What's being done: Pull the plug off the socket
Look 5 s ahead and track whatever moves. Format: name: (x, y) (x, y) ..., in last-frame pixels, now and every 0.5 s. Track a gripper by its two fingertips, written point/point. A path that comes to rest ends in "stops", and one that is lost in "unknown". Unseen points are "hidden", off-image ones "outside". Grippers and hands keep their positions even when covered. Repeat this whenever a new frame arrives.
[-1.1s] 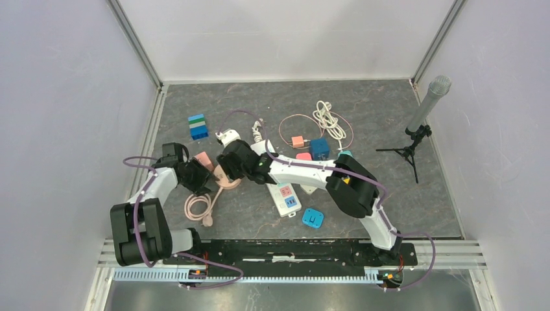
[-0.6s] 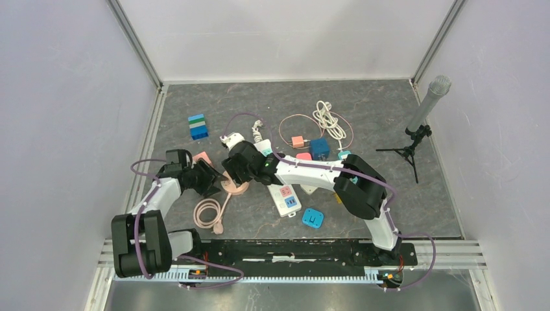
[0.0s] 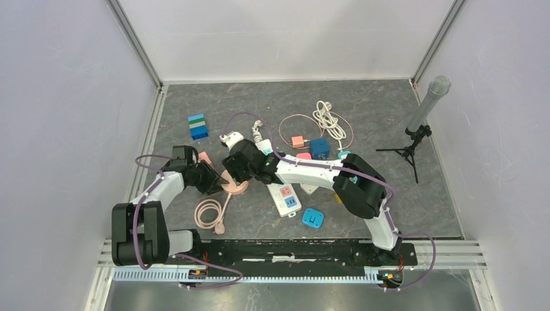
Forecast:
orange cube plug: (232, 176) (230, 177) (229, 177) (229, 178) (229, 179) (229, 177) (230, 176) (233, 177) (235, 176) (236, 173) (241, 164)
robot's right gripper: (233, 176)/(245, 166) (232, 177)/(244, 166) (232, 177)/(242, 165) (232, 177)/(242, 164) (232, 176)/(242, 163) (232, 175)/(242, 163) (234, 175)/(245, 164) (236, 175)/(246, 164) (239, 175)/(249, 163) (228, 171)/(239, 159) (241, 159)/(253, 149)

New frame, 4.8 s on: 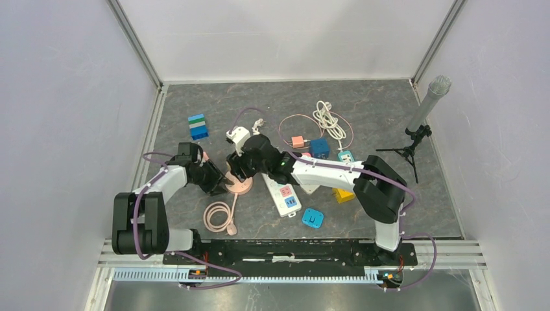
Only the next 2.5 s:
orange cube plug: (236, 168) (250, 156) (256, 201) (246, 206) stops
robot's left gripper: (225, 191)/(231, 183) (212, 172)/(229, 156) (197, 171)/(216, 156) (194, 169)/(214, 154) (192, 159)/(212, 145) (166, 138)/(189, 122)
robot's right gripper: (233, 170)/(244, 159) (247, 163)/(257, 151) (255, 210)/(259, 196) (257, 217)/(262, 197) (264, 177)/(279, 157) (343, 123)/(375, 117)

